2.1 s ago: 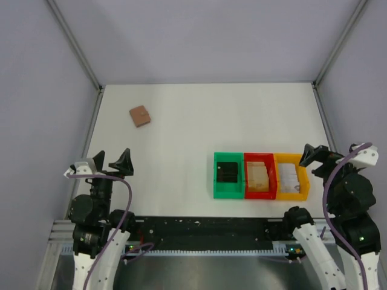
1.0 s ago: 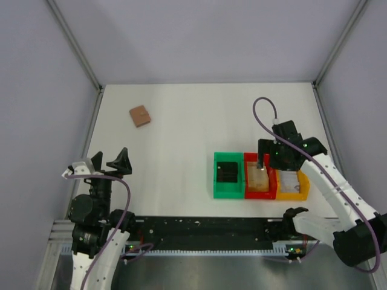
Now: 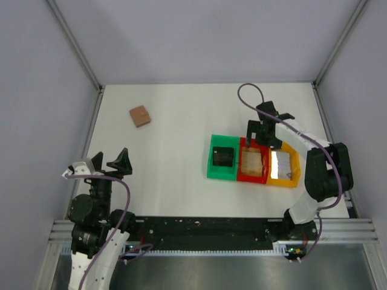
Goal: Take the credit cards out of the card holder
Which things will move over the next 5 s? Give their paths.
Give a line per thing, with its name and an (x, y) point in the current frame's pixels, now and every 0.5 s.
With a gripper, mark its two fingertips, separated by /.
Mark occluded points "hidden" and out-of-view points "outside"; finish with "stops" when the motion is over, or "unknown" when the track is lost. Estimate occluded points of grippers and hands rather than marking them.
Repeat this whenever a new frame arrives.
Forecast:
brown leather card holder: (140, 116) (140, 116) (140, 116) (140, 116) (140, 116) (140, 116) (141, 116) (143, 115) (153, 126) (185, 166) (194, 185)
green bin: (223, 158) (218, 143) (216, 136) stops
red bin: (253, 161) (246, 144) (244, 136) stops
yellow bin: (284, 164) (276, 146) (273, 136) (272, 133) stops
robot's left gripper: (102, 151)/(125, 148) (102, 151)/(125, 148) (103, 152)/(126, 148) (124, 144)/(144, 140) (138, 133)/(153, 123) (130, 124)/(140, 112) (133, 121)/(139, 112) (138, 118)/(138, 118) (145, 127)/(145, 127) (180, 170)/(180, 170) (188, 187)/(188, 187)
robot's right gripper: (250, 147)/(270, 149) (242, 129)/(262, 131) (238, 117)/(257, 118) (243, 106)/(264, 107) (243, 135)/(260, 136) (244, 141)/(260, 139) (244, 141)/(261, 139) (244, 141)/(261, 138) (241, 143)/(257, 140) (220, 168)/(234, 160) (208, 188)/(220, 180)

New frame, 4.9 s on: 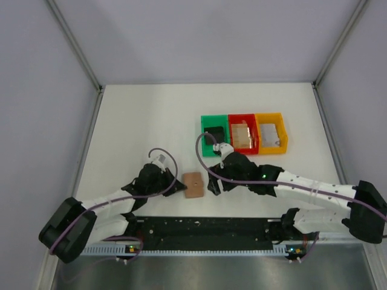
brown leather card holder: (193, 185) (202, 189) (204, 190) (204, 189) (203, 187) (205, 188) (205, 188) (205, 188) (204, 188) (199, 187) (193, 187)
robot's left gripper: (186, 187)/(186, 187) (197, 191)/(197, 191) (198, 191)/(198, 191) (197, 191)/(197, 191) (195, 190)/(196, 189) (193, 183)/(211, 183) (200, 182)/(221, 188) (197, 180)/(216, 187) (197, 182)/(214, 188) (185, 176)/(201, 179) (165, 183)/(180, 182)
robot's right gripper: (209, 187)/(222, 179) (200, 184)/(206, 181) (203, 188)/(208, 186) (207, 186)/(208, 186) (219, 180)/(219, 180) (225, 186)/(225, 186) stops

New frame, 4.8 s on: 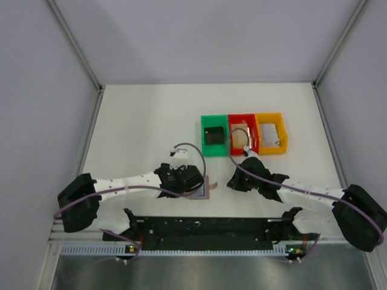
robot's left gripper: (167, 181)/(183, 182) (170, 186)/(175, 185) (175, 186)/(177, 185) (176, 186)/(178, 186) (170, 182)/(179, 180) (186, 183)/(189, 182) (191, 185)/(194, 183) (194, 185)/(199, 183) (196, 187)/(197, 186) (195, 187)/(195, 187) (194, 186)/(194, 186)
robot's right gripper: (228, 184)/(228, 184) (214, 175)/(215, 175) (206, 180)/(206, 180) (195, 183)/(195, 183) (187, 184)/(187, 184) (191, 179)/(191, 179) (208, 182)/(208, 182) (209, 184)/(209, 184) (209, 183)/(209, 183) (212, 182)/(214, 182) (208, 181)/(209, 181)

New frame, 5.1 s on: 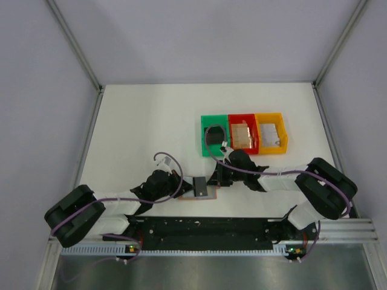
black credit card: (200, 187) (199, 187) (199, 187) (199, 187) (198, 186) (198, 187) (197, 187) (196, 187) (193, 186) (185, 181) (182, 183)
robot's left gripper: (194, 186)/(194, 186) (191, 185)/(191, 185) (187, 186)/(191, 184) (193, 187)/(197, 185) (195, 185)/(195, 185) (193, 186)/(193, 186) (194, 186)/(194, 186) (193, 186)/(193, 186) (190, 186)/(190, 186) (181, 180)/(181, 180) (177, 183)/(177, 183)
robot's right gripper: (207, 183)/(207, 183) (208, 183)/(208, 183) (208, 183)/(208, 183) (208, 183)/(208, 183) (208, 183)/(208, 183) (207, 182)/(207, 182) (205, 183)/(205, 183) (204, 183)/(204, 183) (205, 183)/(205, 183) (205, 183)/(205, 183) (209, 176)/(213, 176)

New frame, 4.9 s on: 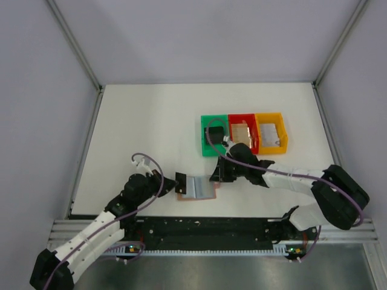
black credit card: (181, 183) (191, 181) (196, 180) (207, 163) (213, 148) (213, 135) stops
robot's left gripper: (177, 182)/(177, 182) (188, 178)/(188, 178) (195, 177)/(195, 177) (186, 164)/(195, 173) (146, 147)/(167, 153) (137, 151)/(160, 155) (139, 152)/(161, 157) (158, 159)/(177, 165) (182, 176)/(196, 179) (191, 180)/(198, 181) (192, 185)/(198, 185)
robot's right gripper: (210, 179)/(212, 179) (202, 175)/(209, 166) (199, 175)/(200, 168) (204, 168)/(204, 168) (223, 129)/(223, 129) (216, 128)/(216, 128) (211, 128)/(215, 129) (218, 119)/(230, 120) (209, 171)/(218, 170) (206, 172)/(210, 172) (207, 176)/(210, 176)

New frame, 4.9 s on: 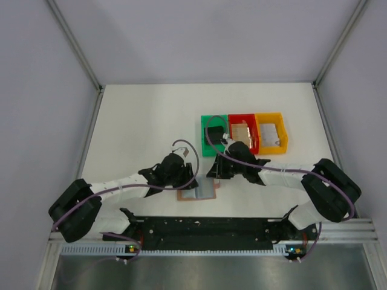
robot's left gripper: (192, 185)/(198, 185) (195, 187)/(197, 187) (197, 187)/(197, 187) (197, 187)/(197, 187) (189, 177)/(194, 177) (187, 178)/(192, 178) (194, 189)/(196, 189) (190, 191)/(190, 191) stops
robot's right gripper: (207, 176)/(210, 176) (208, 179)/(210, 179) (208, 181)/(209, 181) (202, 183)/(203, 183) (192, 178)/(194, 178) (179, 177)/(181, 177) (183, 175)/(184, 174) (199, 172)/(203, 172) (207, 179)/(211, 179) stops

